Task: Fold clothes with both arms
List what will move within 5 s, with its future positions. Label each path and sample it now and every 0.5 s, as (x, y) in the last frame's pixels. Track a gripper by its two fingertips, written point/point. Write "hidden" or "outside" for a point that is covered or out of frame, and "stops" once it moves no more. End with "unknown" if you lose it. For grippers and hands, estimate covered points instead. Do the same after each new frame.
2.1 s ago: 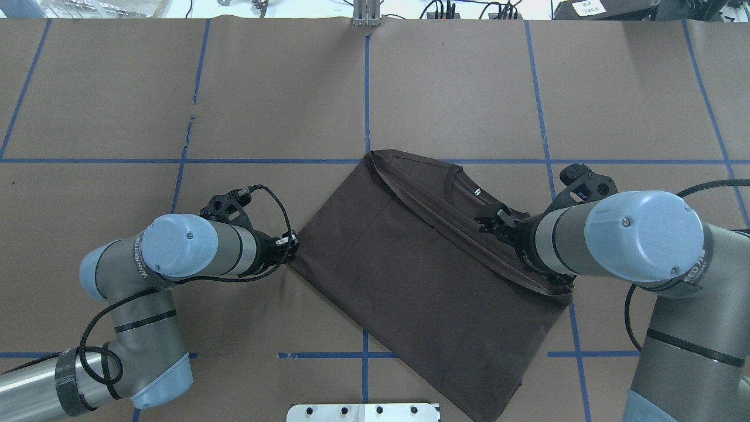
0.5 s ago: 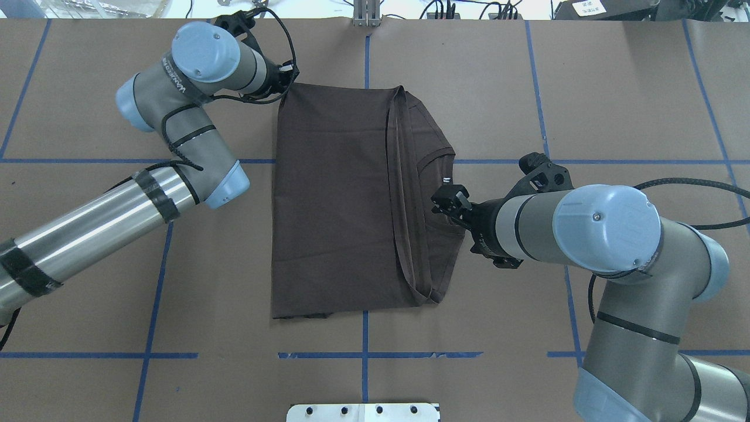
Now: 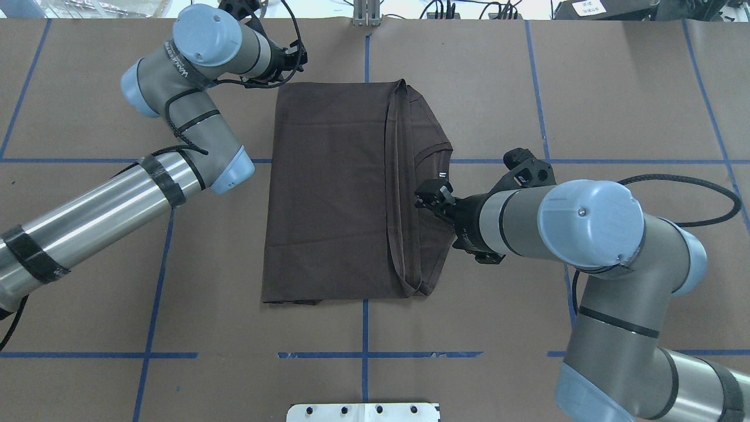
robot's left gripper: (284, 79)/(297, 71) (252, 112)/(271, 102) (247, 117)/(265, 106) stops
robot's right gripper: (420, 205)/(455, 242) (384, 220)/(421, 250) (373, 238)/(412, 261) (386, 257)/(428, 273) (393, 275)/(437, 283) (428, 284)/(472, 289) (422, 284)/(466, 291) (413, 273)/(442, 292) (413, 277)/(437, 296) (409, 280)/(430, 298) (409, 283)/(424, 295)

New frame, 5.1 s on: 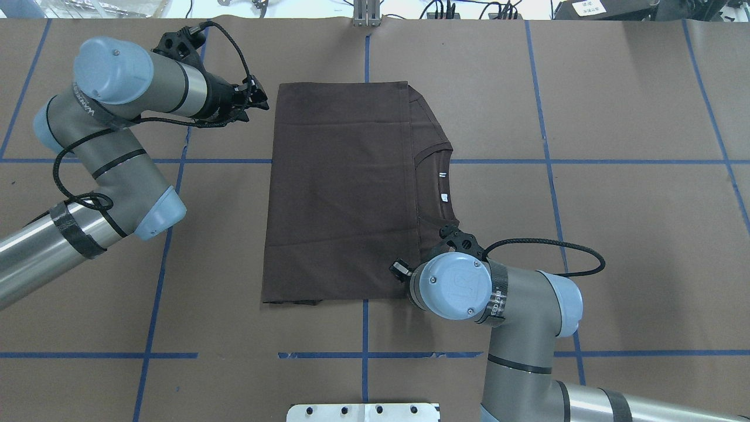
dark brown t-shirt: (356, 195) (359, 198) (361, 201) (363, 203) (363, 203) (363, 203) (363, 203) (365, 204) (376, 218) (388, 231) (390, 214)
robot's left gripper: (248, 117)/(266, 106) (247, 119)/(265, 108) (264, 163)/(282, 149) (281, 244)/(300, 227) (269, 300)/(290, 280) (270, 316)/(291, 297) (275, 316)/(290, 302) (288, 309)/(289, 308) (300, 307)/(301, 307) (307, 318)/(308, 317) (316, 280)/(317, 279)
robot's right gripper: (410, 284)/(422, 293) (414, 287)/(415, 288) (420, 288)/(421, 289) (427, 290)/(428, 291) (428, 290)/(429, 291) (427, 289)/(429, 290) (427, 289)/(429, 290) (427, 289)/(429, 291) (441, 308)/(443, 309) (447, 324)/(449, 326) (456, 265)/(457, 266)

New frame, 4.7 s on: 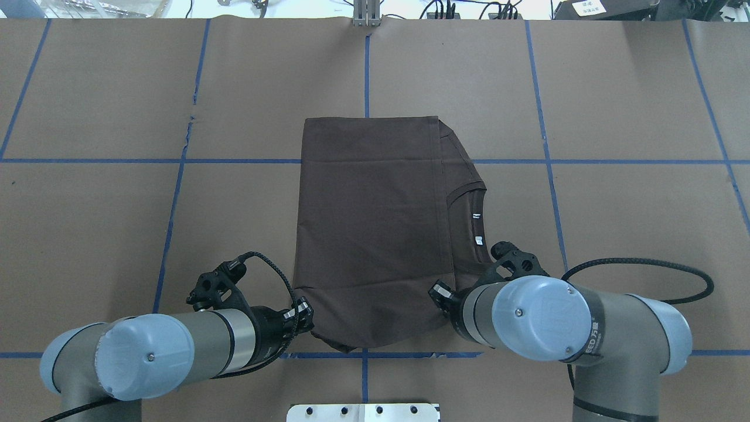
dark brown t-shirt: (389, 232) (390, 204) (392, 191) (391, 184) (390, 177) (389, 172) (388, 166) stops
robot's left gripper: (309, 320)/(310, 320) (317, 249)/(318, 248) (313, 188)/(314, 188) (317, 169)/(318, 168) (310, 141)/(311, 141) (311, 128)/(311, 127) (293, 93)/(306, 88) (238, 118)/(276, 110) (83, 103)/(122, 113) outside outside
robot's right gripper: (449, 312)/(451, 313) (455, 237)/(457, 238) (445, 181)/(446, 182) (445, 154)/(446, 155) (441, 135)/(442, 136) (434, 117)/(435, 118) (430, 74)/(449, 90) (468, 60)/(502, 85) (615, 72)/(656, 84) (739, 79)/outside outside

